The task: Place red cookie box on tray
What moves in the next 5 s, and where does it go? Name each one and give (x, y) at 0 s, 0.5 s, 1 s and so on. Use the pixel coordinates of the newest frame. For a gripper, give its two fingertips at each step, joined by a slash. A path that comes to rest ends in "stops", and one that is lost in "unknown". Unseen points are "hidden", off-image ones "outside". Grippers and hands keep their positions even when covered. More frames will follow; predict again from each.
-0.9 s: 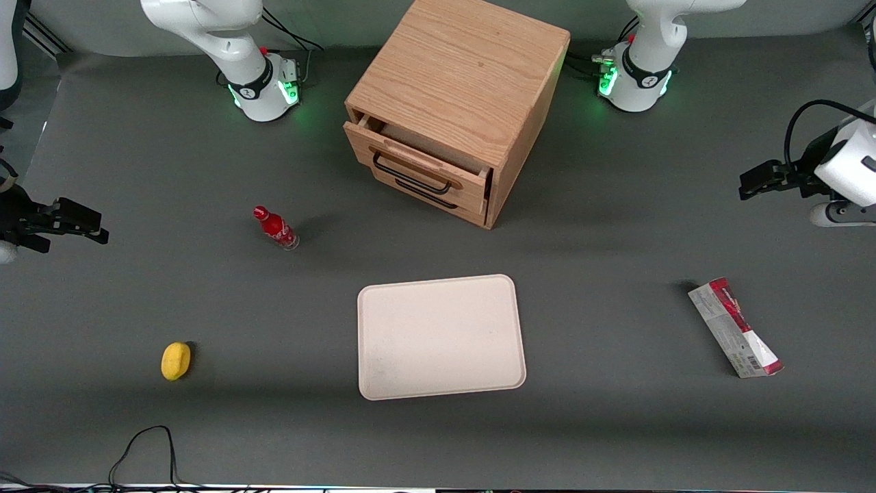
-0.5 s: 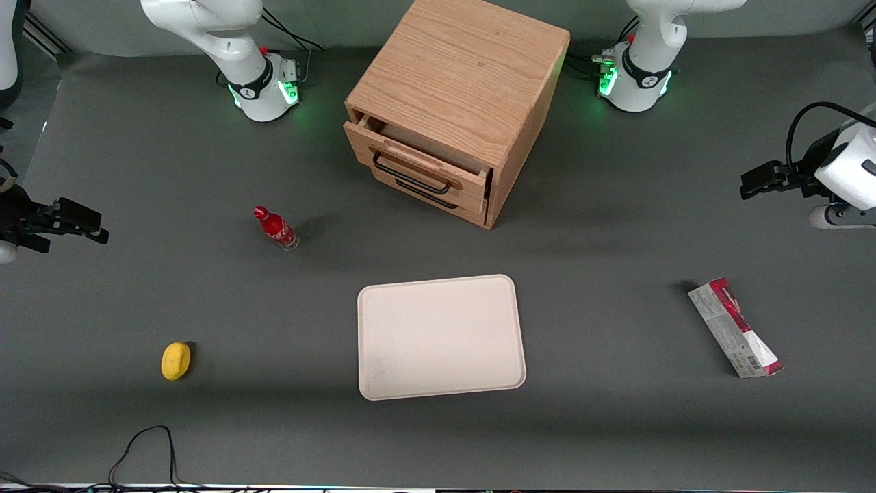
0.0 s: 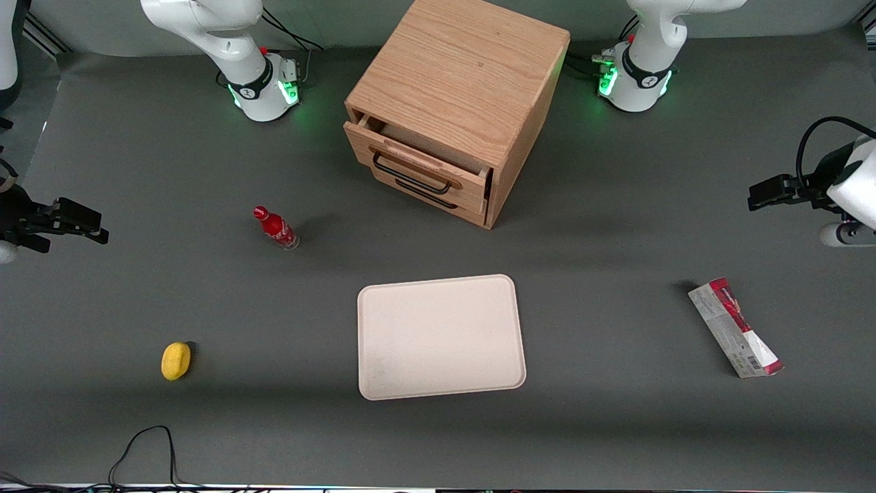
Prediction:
red and white cookie box: (735, 327) (735, 327) (735, 327) (735, 327) (735, 327) (735, 327) (735, 327) (734, 319) (746, 277) (765, 214) (721, 204)
gripper: (751, 207)/(809, 205) (761, 266)/(815, 255) (770, 342)/(812, 324) (747, 354)/(784, 334) (728, 348)/(762, 329) (727, 346)/(760, 328) (733, 340)/(747, 334) (735, 335)/(738, 334) (762, 294)/(766, 293) (784, 208)/(788, 207) (721, 212)/(725, 212)

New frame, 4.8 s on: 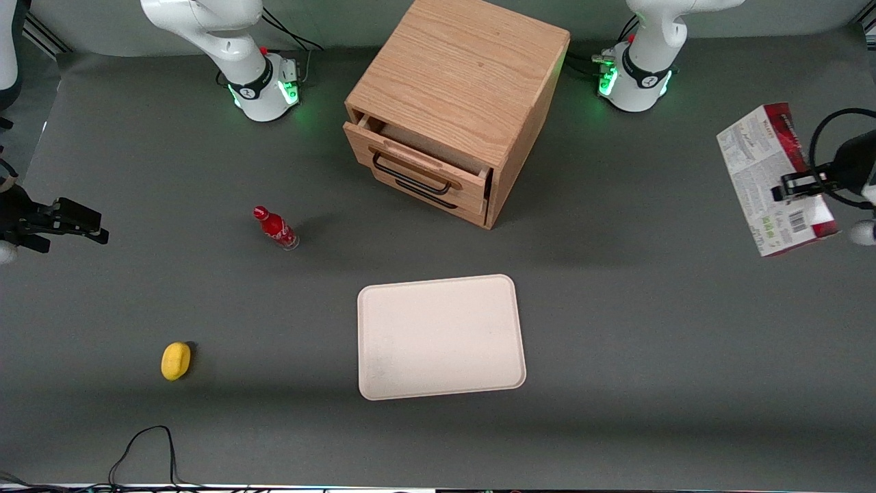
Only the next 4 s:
red and white cookie box: (776, 179) (658, 232) (540, 285) (517, 303) (511, 314) (506, 320) stops
gripper: (771, 196)/(775, 196) (637, 244)/(640, 244) (521, 308)/(524, 307) (512, 328)/(515, 328) (503, 330)/(506, 330) (496, 332)/(512, 331) (501, 327)/(544, 326) (595, 253)/(644, 250) (738, 194)/(792, 190)

